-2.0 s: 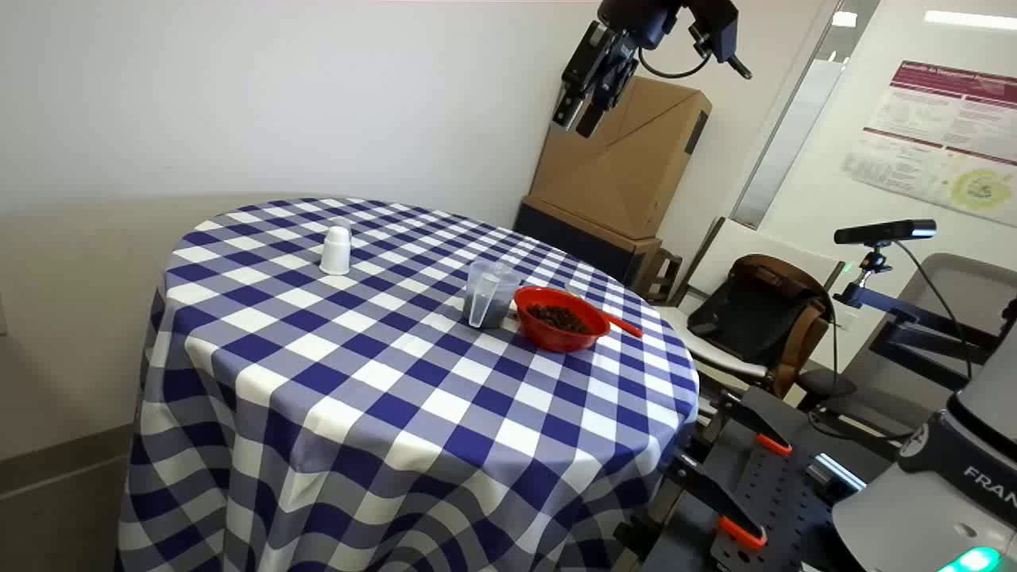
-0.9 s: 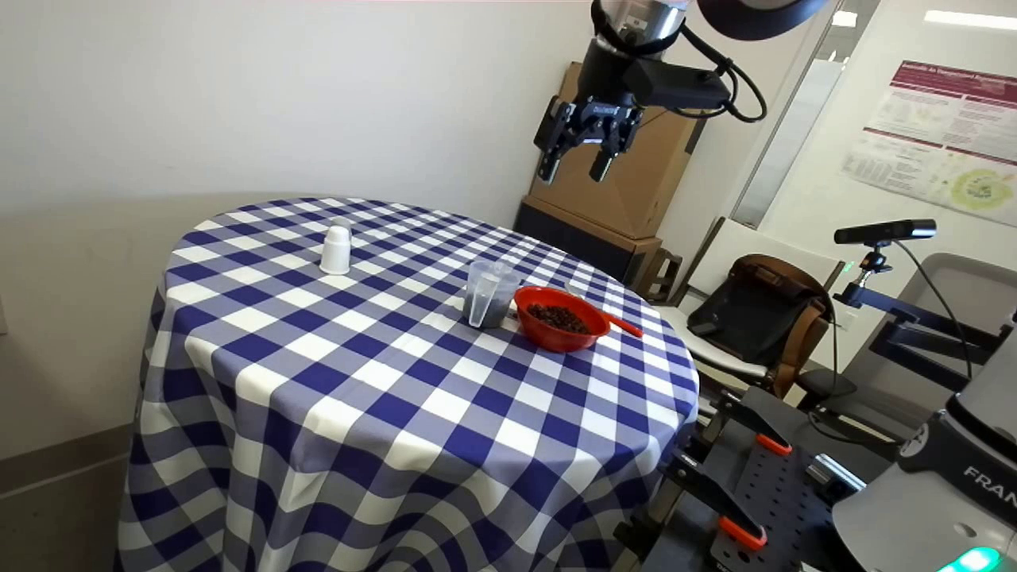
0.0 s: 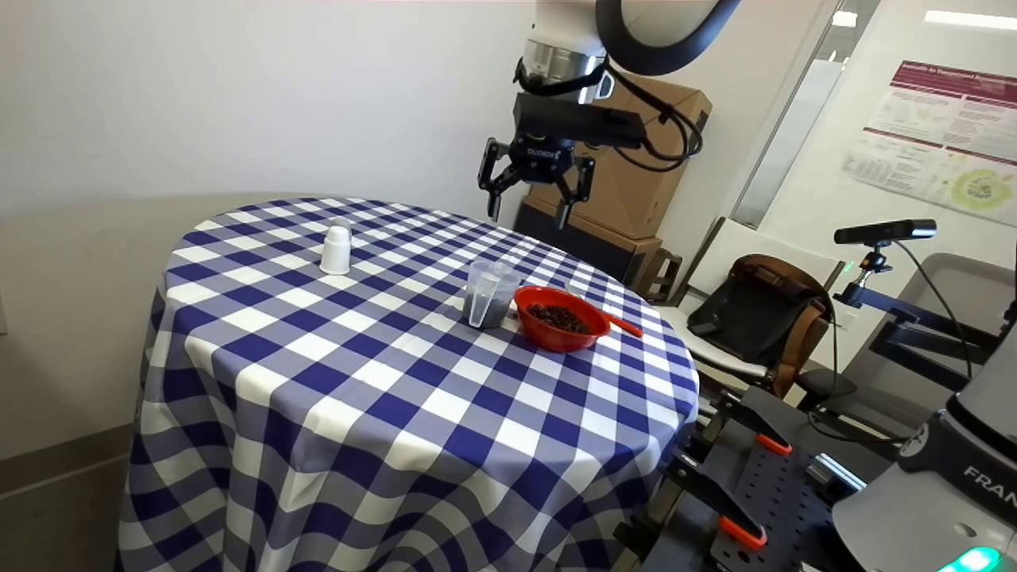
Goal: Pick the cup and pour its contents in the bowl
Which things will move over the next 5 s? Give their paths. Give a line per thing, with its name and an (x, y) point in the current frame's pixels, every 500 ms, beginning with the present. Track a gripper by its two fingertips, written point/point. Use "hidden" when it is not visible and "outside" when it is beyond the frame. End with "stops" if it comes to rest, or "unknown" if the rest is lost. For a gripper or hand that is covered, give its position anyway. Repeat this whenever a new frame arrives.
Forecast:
clear plastic measuring cup: (489, 294) (489, 294) (489, 294) (489, 294) (489, 294) (487, 294) (472, 289) (447, 279) (466, 257) (510, 226) (554, 249)
gripper: (553, 224)/(495, 218) (545, 250)/(487, 242) (537, 265)/(479, 256) (527, 287)/(469, 279) (510, 299)/(462, 292) (488, 306)/(472, 304) (477, 298)/(460, 295) (452, 286)/(435, 281) (479, 261)/(462, 256) (534, 225)/(518, 220) (593, 233)/(578, 229)

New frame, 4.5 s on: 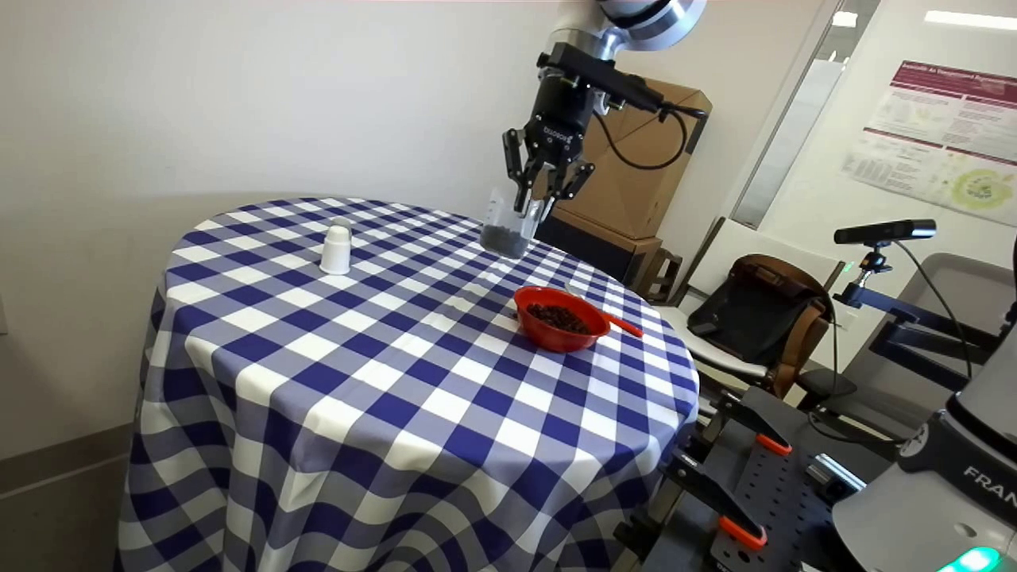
clear plastic measuring cup: (513, 224) (557, 251) (601, 278) (595, 287) (579, 292) (550, 285) (534, 260) (535, 257) (546, 269) (555, 281) (556, 285)
gripper: (538, 224)/(522, 219) (597, 236)/(582, 231) (637, 270)/(622, 266) (633, 275)/(617, 271) (610, 284)/(595, 279) (574, 271)/(558, 264) (554, 241)/(539, 232) (555, 239)/(541, 230) (569, 252)/(554, 243) (581, 257)/(565, 248) (584, 265)/(568, 256)

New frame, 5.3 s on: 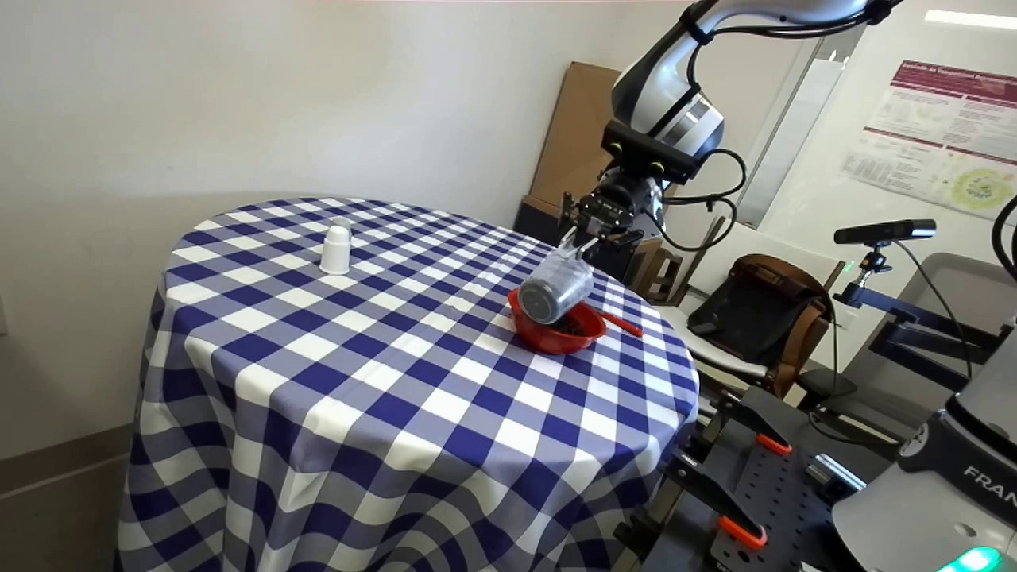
clear plastic measuring cup: (556, 286) (553, 267) (551, 263) (550, 261) (550, 258) (550, 256) (552, 251) (553, 247) (553, 245) (557, 257) (557, 268)
gripper: (581, 262)/(565, 253) (576, 240)/(562, 232) (574, 237)/(560, 229) (574, 229)/(561, 222) (576, 222)/(562, 216) (575, 220)/(562, 214) (579, 213)/(565, 208) (581, 209)/(566, 204) (581, 206)/(567, 201) (585, 216)/(569, 212) (582, 230)/(564, 226)

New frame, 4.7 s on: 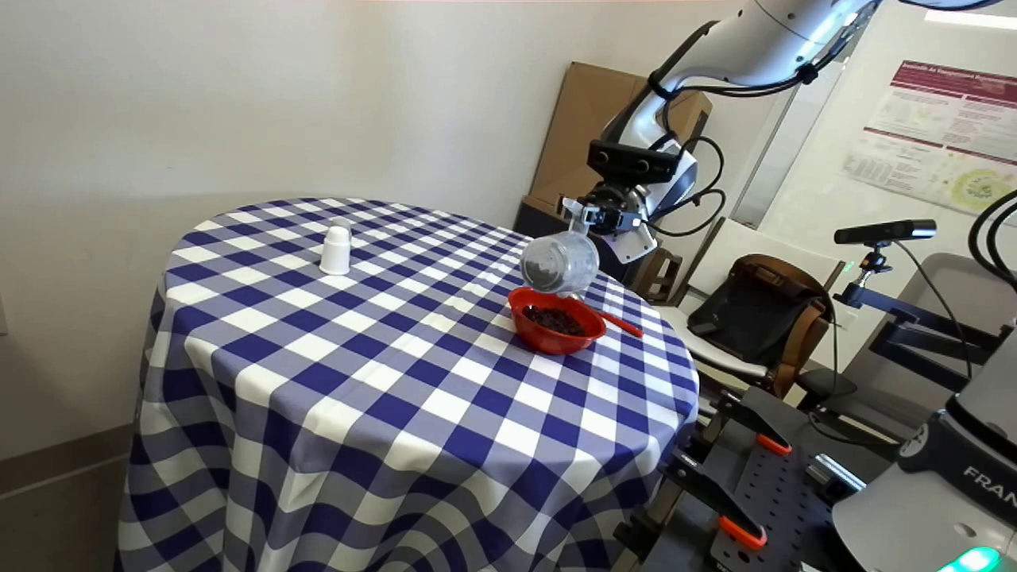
clear plastic measuring cup: (559, 262) (555, 273) (547, 279) (530, 270) (508, 264) (468, 271) (452, 265) (455, 273) (461, 283) stops
gripper: (586, 221)/(569, 217) (578, 238)/(560, 234) (569, 249)/(552, 244) (552, 241)/(535, 235) (539, 252)/(521, 248) (493, 277)/(476, 274) (469, 274)/(454, 272) (481, 283)/(467, 282) (487, 290)/(461, 290) (510, 290)/(455, 285) (572, 248)/(520, 240)

